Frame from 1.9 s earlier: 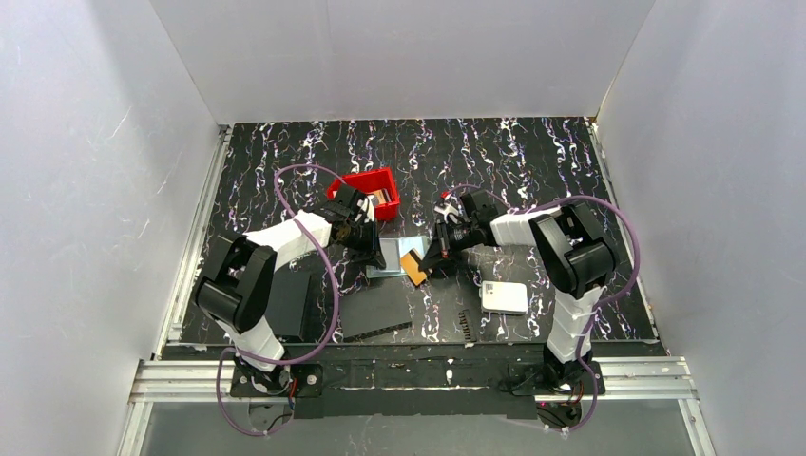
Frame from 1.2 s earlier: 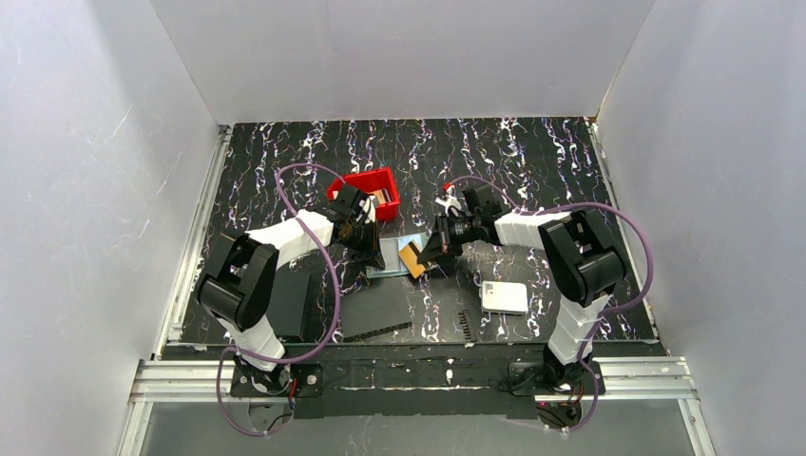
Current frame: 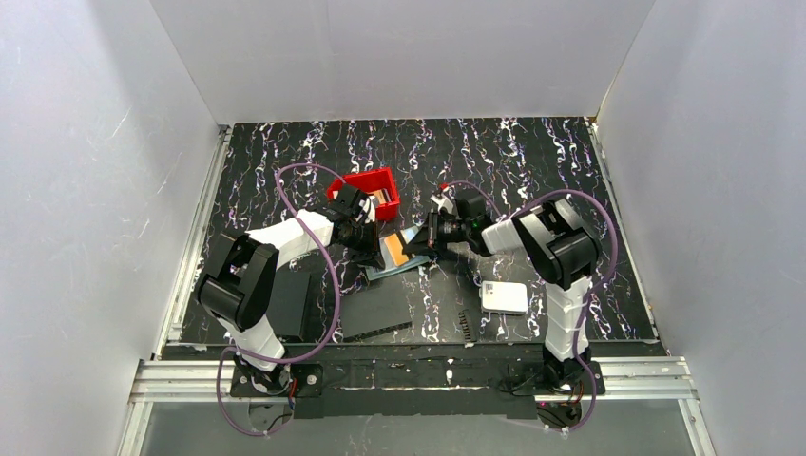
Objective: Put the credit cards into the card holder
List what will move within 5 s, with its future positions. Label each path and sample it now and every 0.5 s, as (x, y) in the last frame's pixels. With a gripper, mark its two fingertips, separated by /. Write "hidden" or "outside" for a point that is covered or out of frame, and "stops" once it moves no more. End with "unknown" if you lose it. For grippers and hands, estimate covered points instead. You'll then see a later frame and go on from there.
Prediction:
orange credit card: (397, 248) (393, 248) (399, 246) (395, 247) (390, 247) (384, 248) (379, 252) (379, 255) (377, 257) (383, 257) (387, 257)
robot's left gripper: (382, 265)/(383, 265) (382, 265)/(382, 265) (364, 264)/(368, 263) (367, 265)/(370, 264) (368, 264)/(371, 263) (367, 264)/(369, 264) (365, 265)/(367, 265) (366, 265)/(368, 265) (363, 264)/(366, 264) (345, 230)/(365, 226) (330, 197)/(358, 192)
robot's right gripper: (403, 250)/(403, 250) (398, 252)/(398, 252) (400, 247)/(407, 248) (396, 250)/(402, 249) (388, 254)/(397, 250) (383, 261)/(393, 251) (381, 271)/(390, 253) (381, 277)/(390, 258) (379, 281)/(389, 259) (383, 259)/(404, 248) (385, 198)/(412, 196)

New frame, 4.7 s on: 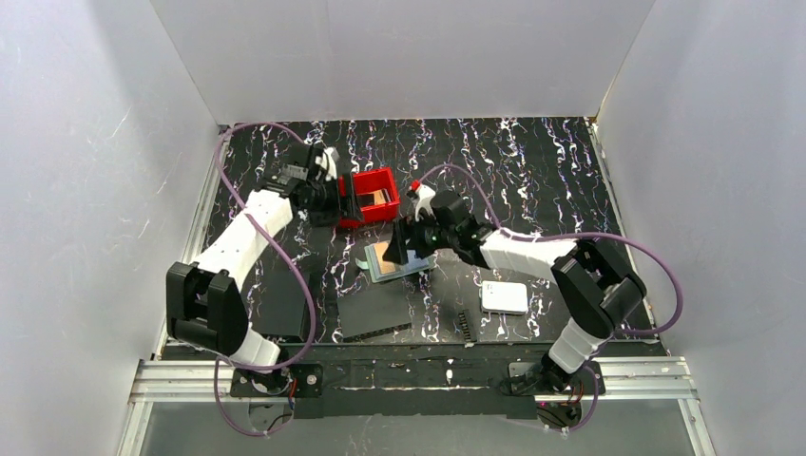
black credit card: (366, 200) (366, 200) (366, 201) (366, 202) (365, 203) (365, 203) (365, 203) (368, 197) (373, 189) (378, 181) (383, 187)
robot's left gripper: (341, 224)/(363, 219) (329, 199)/(358, 195) (324, 204)/(351, 202) (322, 210)/(346, 210) (321, 209)/(342, 211) (324, 204)/(337, 205) (332, 203)/(335, 203) (333, 190)/(335, 190) (335, 152)/(336, 152) (368, 160)/(369, 160) (380, 160)/(382, 157)
robot's right gripper: (384, 255)/(406, 246) (384, 196)/(411, 194) (385, 199)/(407, 196) (391, 199)/(402, 197) (395, 198)/(397, 197) (394, 198)/(396, 197) (393, 198)/(395, 198) (394, 198)/(396, 198) (385, 197)/(407, 193) (384, 176)/(390, 175) (395, 165)/(395, 165)

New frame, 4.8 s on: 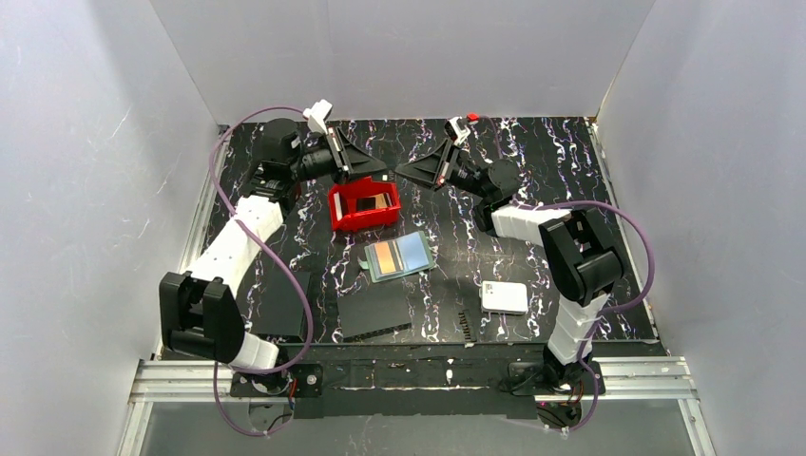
black credit card: (382, 175) (385, 213) (389, 251) stops
robot's left gripper: (385, 165)/(386, 164) (389, 221)/(390, 221) (391, 257)/(391, 256) (391, 262)/(391, 262) (391, 260)/(392, 260) (396, 256)/(397, 256) (397, 255)/(398, 255) (398, 254)/(399, 253) (400, 261)/(411, 255) (393, 261)/(413, 256) (393, 259)/(415, 256)
robot's right gripper: (395, 168)/(395, 168) (413, 212)/(417, 215) (417, 251)/(418, 251) stops

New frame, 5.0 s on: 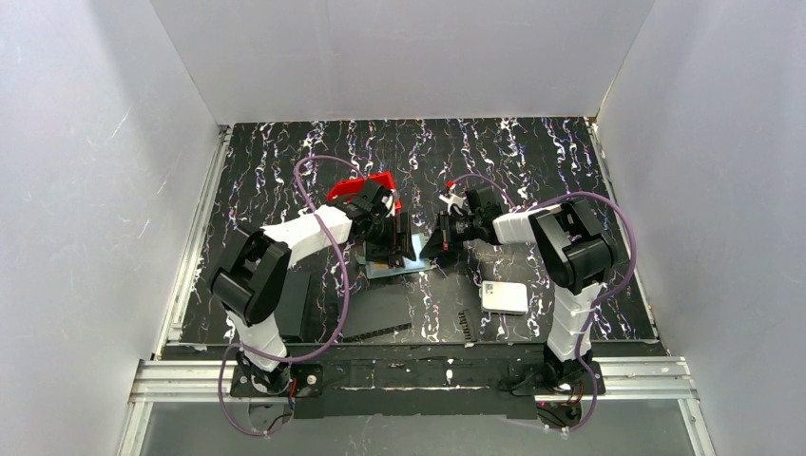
orange credit card: (383, 257) (376, 257) hidden hidden (364, 254) stops
black credit card: (394, 253) (386, 257) (375, 256) (375, 248) (385, 223) (389, 214) (388, 215) (381, 228) (367, 254) (365, 263) (369, 261)
pale green card holder: (395, 256) (387, 258) (377, 258) stops
robot's left gripper: (391, 261)/(413, 257) (398, 261)/(419, 258) (378, 266)/(400, 263) (380, 267)/(385, 265) (385, 252)/(386, 252) (397, 223)/(398, 223) (394, 225)/(402, 221) (380, 210)/(382, 204) (372, 220)/(372, 220) (364, 251)/(365, 250) (364, 256)/(365, 256)
robot's right gripper: (422, 254)/(422, 254) (423, 253)/(423, 253) (424, 254)/(424, 254) (407, 254)/(414, 258) (403, 249)/(416, 254) (400, 215)/(403, 219) (401, 204)/(401, 204) (400, 205)/(400, 205) (400, 218)/(401, 221) (412, 249)/(418, 254) (407, 251)/(407, 251)

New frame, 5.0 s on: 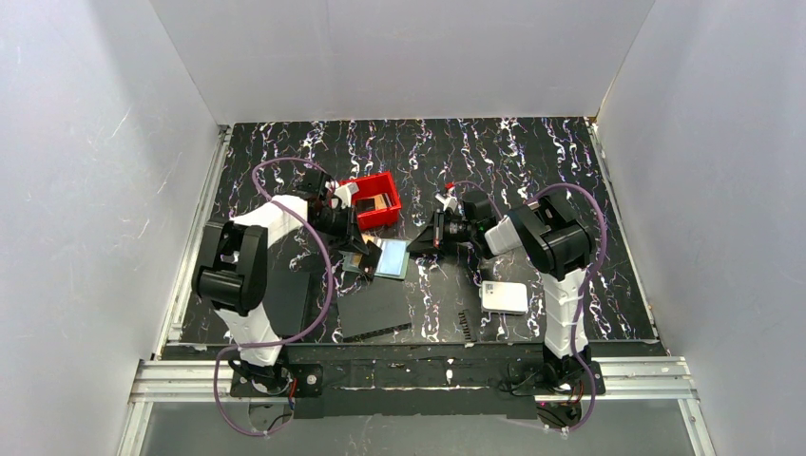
robot's left gripper: (367, 252)/(368, 252) (370, 252)/(370, 252) (375, 249)/(376, 249) (381, 249)/(382, 249) (381, 247)/(382, 246) (379, 246)/(380, 246) (376, 245)/(377, 245) (381, 246)/(381, 246) (376, 249)/(388, 245) (375, 253)/(389, 251) (367, 252)/(391, 253)

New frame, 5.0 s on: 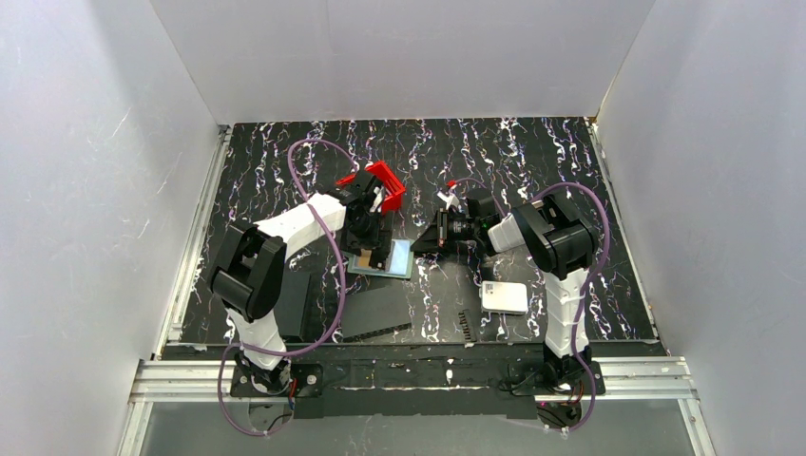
black credit card: (379, 254) (382, 255) (395, 259) (397, 260) (397, 260) (397, 260) (397, 260) (396, 258) hidden hidden hidden
robot's left gripper: (361, 253)/(387, 255) (380, 258)/(398, 257) (389, 262)/(409, 259) (388, 251)/(407, 250) (394, 263)/(396, 263) (390, 264)/(391, 264) (390, 265)/(391, 265) (386, 265)/(391, 264) (347, 235)/(359, 231) (328, 233)/(345, 226) (331, 209)/(348, 196)
robot's right gripper: (411, 248)/(411, 248) (411, 248)/(411, 248) (411, 248)/(411, 248) (415, 247)/(422, 249) (407, 252)/(409, 253) (406, 254)/(409, 256) (403, 257)/(406, 258) (395, 258)/(400, 261) (376, 251)/(383, 254) (363, 248)/(374, 251) (368, 196)/(385, 192)

